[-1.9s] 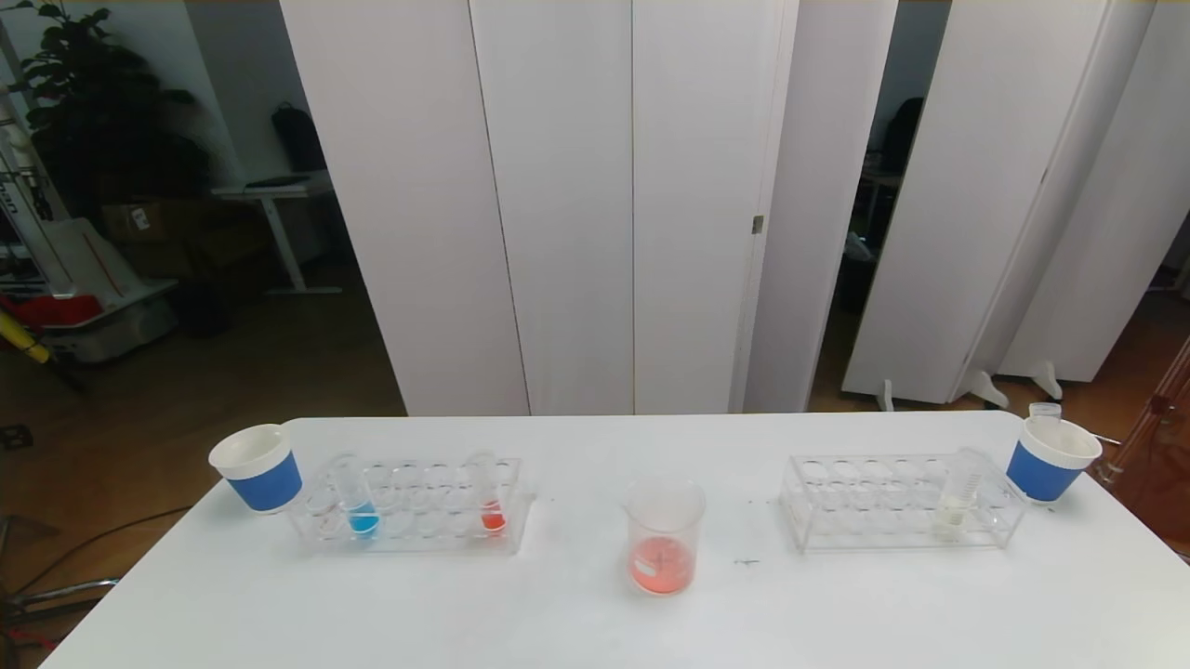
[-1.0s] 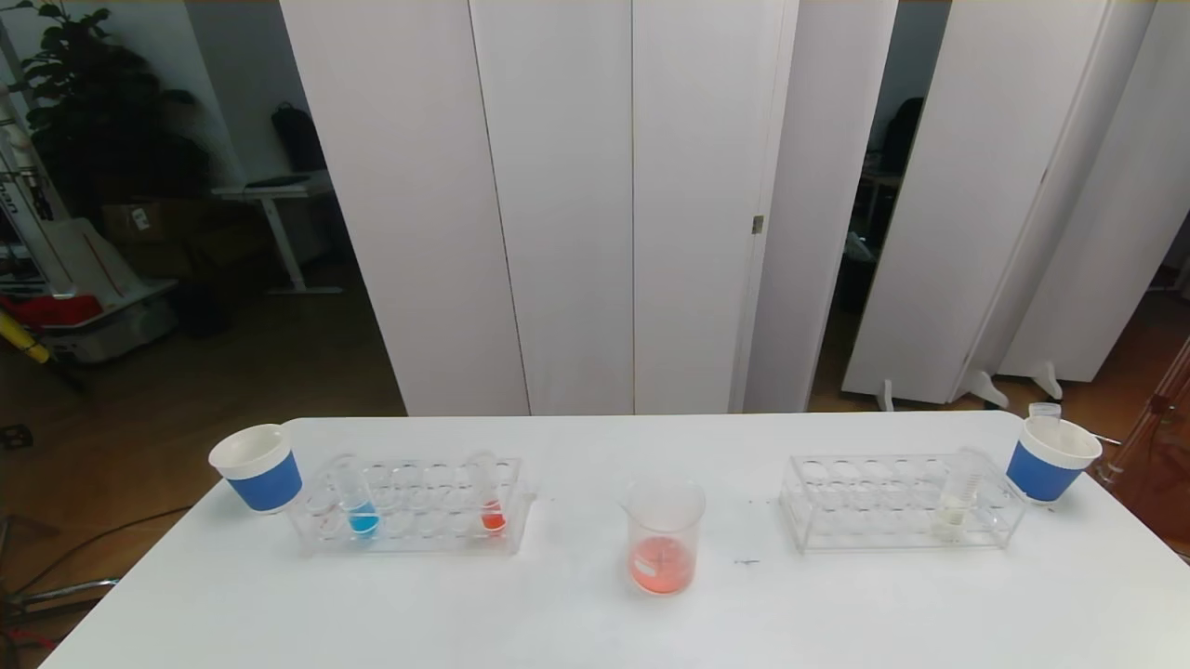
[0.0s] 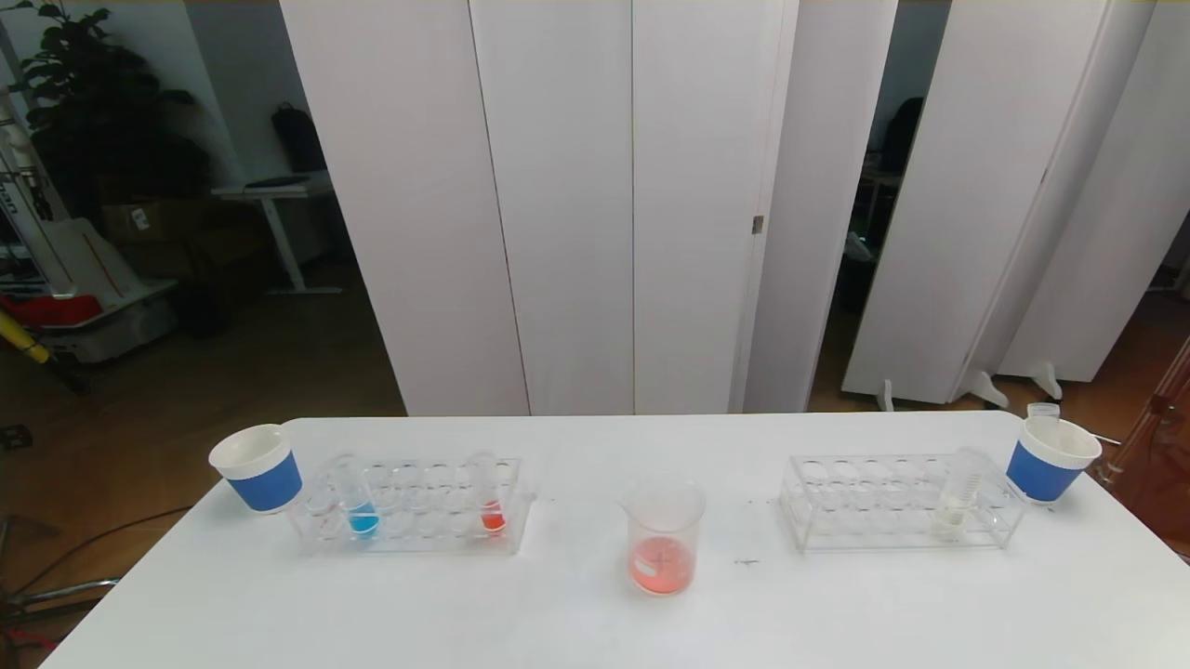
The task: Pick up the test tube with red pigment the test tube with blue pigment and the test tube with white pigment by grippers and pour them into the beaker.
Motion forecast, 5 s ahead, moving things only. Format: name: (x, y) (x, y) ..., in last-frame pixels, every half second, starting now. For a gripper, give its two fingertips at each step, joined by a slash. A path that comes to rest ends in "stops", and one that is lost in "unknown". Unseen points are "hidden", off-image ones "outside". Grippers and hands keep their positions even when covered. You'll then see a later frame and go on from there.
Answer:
left gripper: outside outside outside outside (179, 474)/(303, 468) (224, 473)/(337, 466) (261, 474)/(365, 466) (287, 477)/(384, 471) (301, 479)/(392, 472) (303, 472)/(392, 466) (327, 468)/(387, 466)

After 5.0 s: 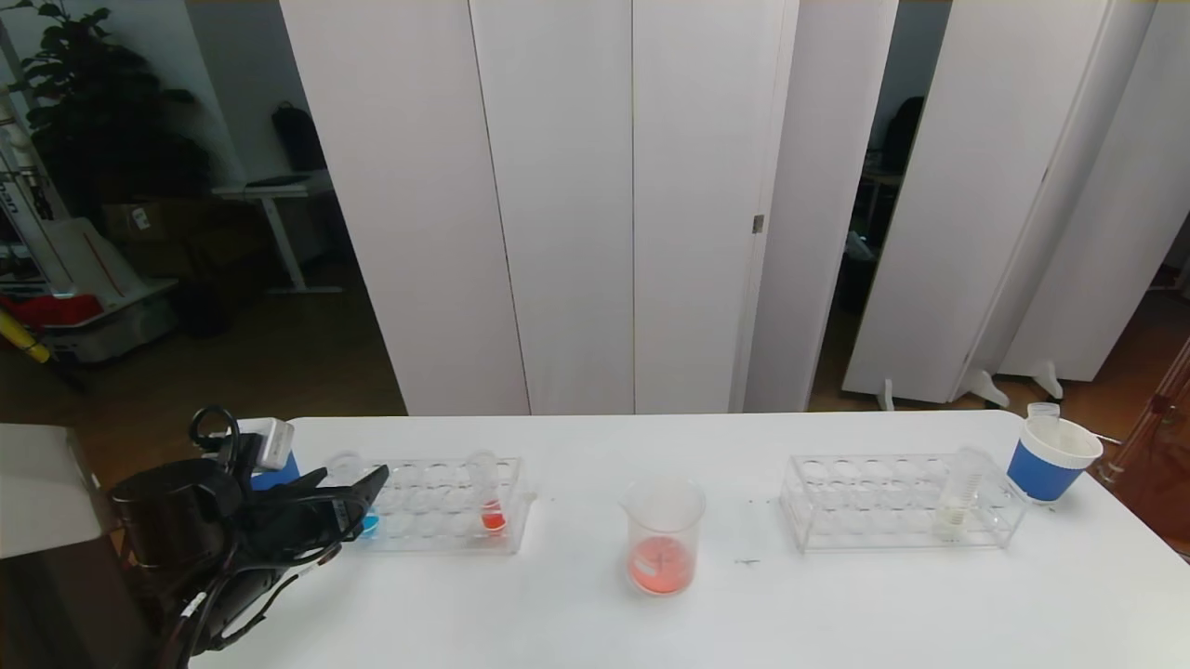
test tube with blue pigment: (355, 496) (357, 494) (356, 490) (352, 478) (333, 450) (295, 407) (340, 374) (417, 372) (505, 374) (567, 388) (594, 406)
left gripper: (327, 468)/(387, 466) (341, 468)/(380, 464) (341, 464)/(380, 460) (335, 454)/(375, 450) (314, 427)/(358, 421) (278, 380)/(327, 377) (321, 344)/(377, 344) (400, 336)/(458, 348) (493, 339)/(542, 360) (560, 356)/(602, 384) (597, 376)/(625, 410)

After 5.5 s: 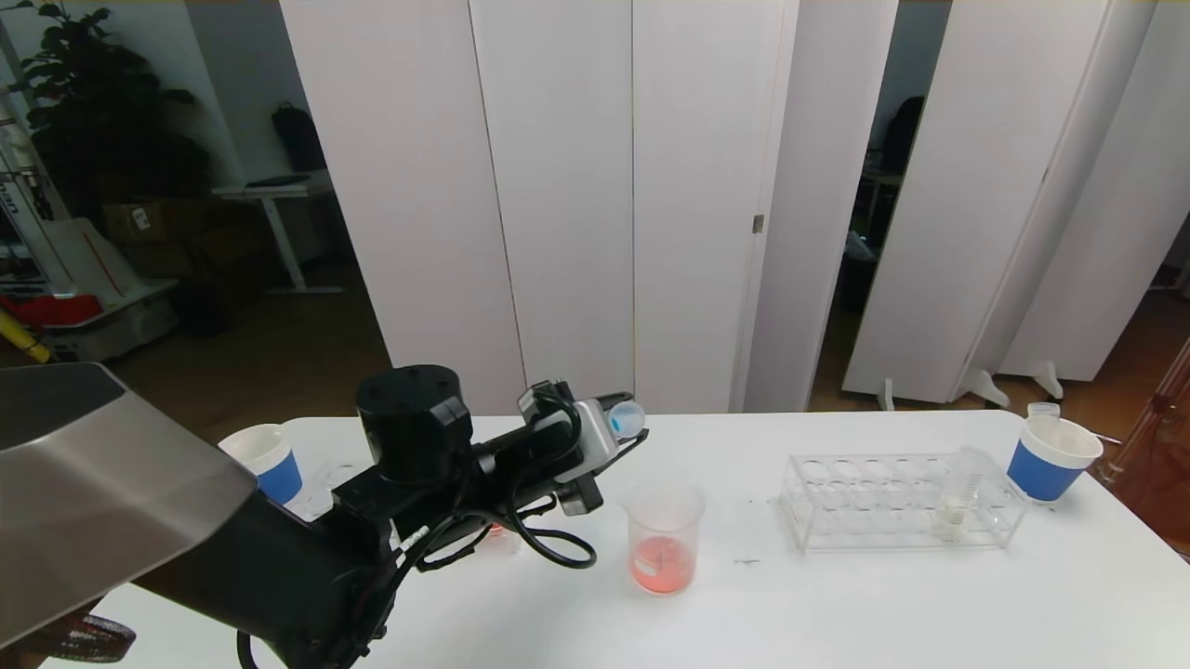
test tube with blue pigment: (619, 424) (623, 425) (627, 423) (630, 417) (633, 409) (636, 406) (643, 408) (650, 410) stops
left gripper: (632, 394)/(647, 433) (642, 395)/(650, 437) (648, 397)/(647, 441) (652, 395)/(644, 442) (655, 389)/(645, 437) (659, 387)/(648, 436) (667, 390)/(654, 438) (674, 393)/(661, 440) stops

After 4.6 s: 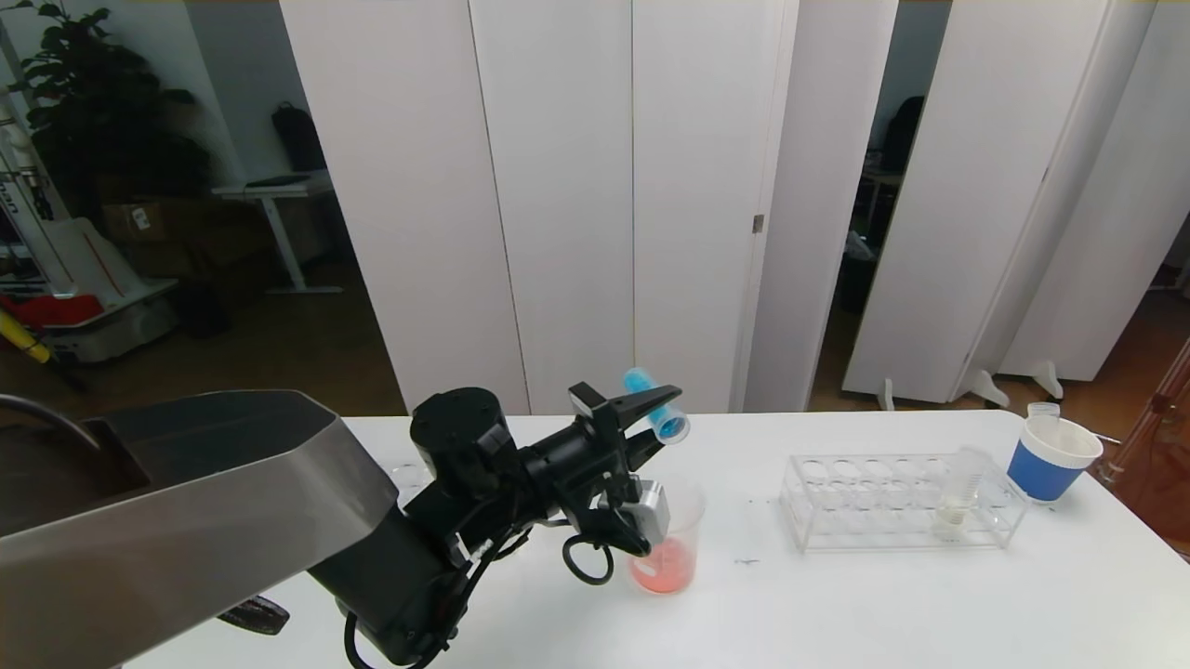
test tube with blue pigment: (656, 405) (658, 406) (656, 406) (651, 403) (645, 400) (645, 400) (645, 400) (644, 400) (641, 397) (638, 395) (631, 386)
left gripper: (681, 390)/(666, 437) (682, 391)/(667, 438) (680, 391)/(665, 437) (675, 389)/(660, 434) (669, 387)/(654, 431) (669, 387)/(654, 431) (669, 387)/(654, 431) (669, 388)/(652, 431) (667, 387)/(648, 430) (664, 385)/(646, 428) (657, 377)/(640, 421)

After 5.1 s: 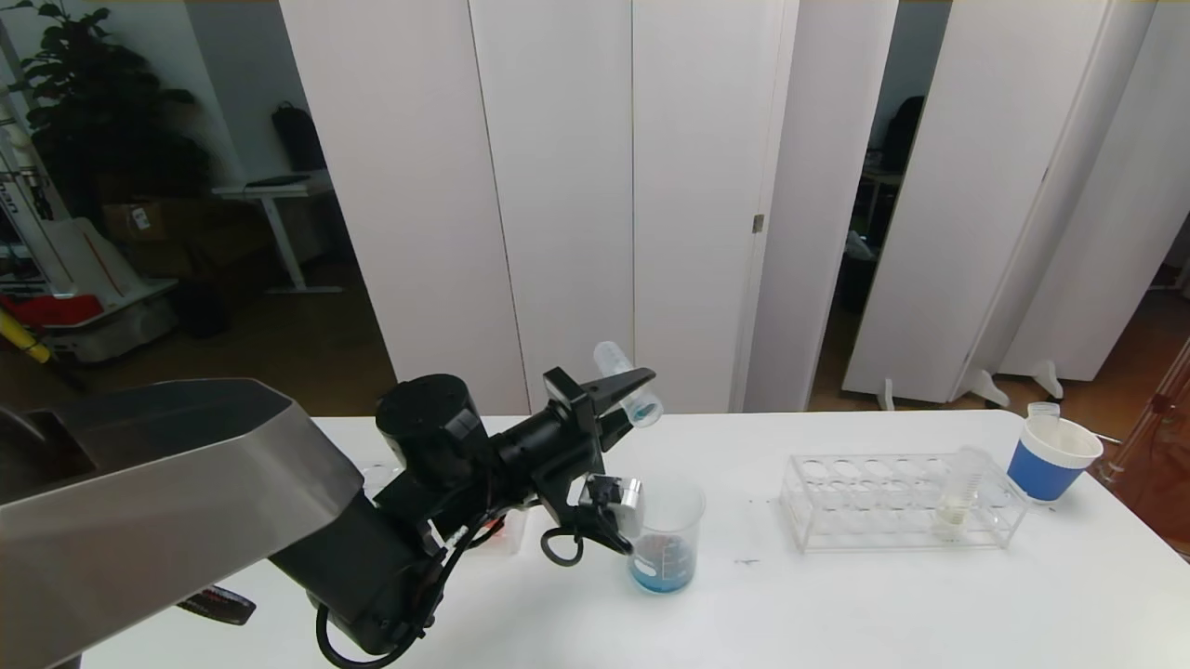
test tube with blue pigment: (628, 383) (567, 344) hidden hidden (242, 319) (165, 337) (152, 339) (172, 345) (200, 368) (226, 401) (247, 429)
left gripper: (654, 374)/(638, 418) (584, 318)/(584, 365) (502, 292)/(526, 325) (352, 277)/(398, 289) (222, 297)/(276, 296) (145, 315)/(202, 307) (133, 317)/(188, 310) (154, 324)/(205, 317) (186, 351)/(230, 344) (213, 386)/(253, 380) (234, 414)/(271, 408)

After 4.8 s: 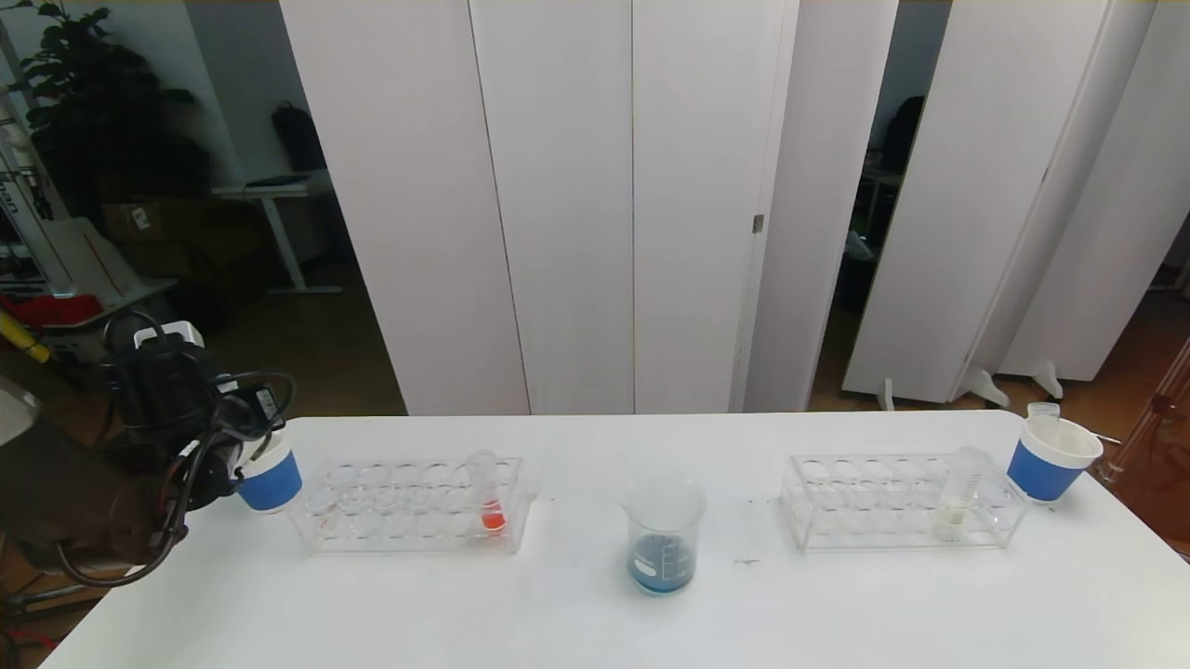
test tube with blue pigment: (242, 420) (255, 442) (264, 459) stops
left gripper: (229, 405)/(266, 400) (241, 426)/(280, 420) (232, 433)/(294, 426) (212, 415)/(292, 402) (144, 379)/(242, 365) outside outside outside outside outside outside

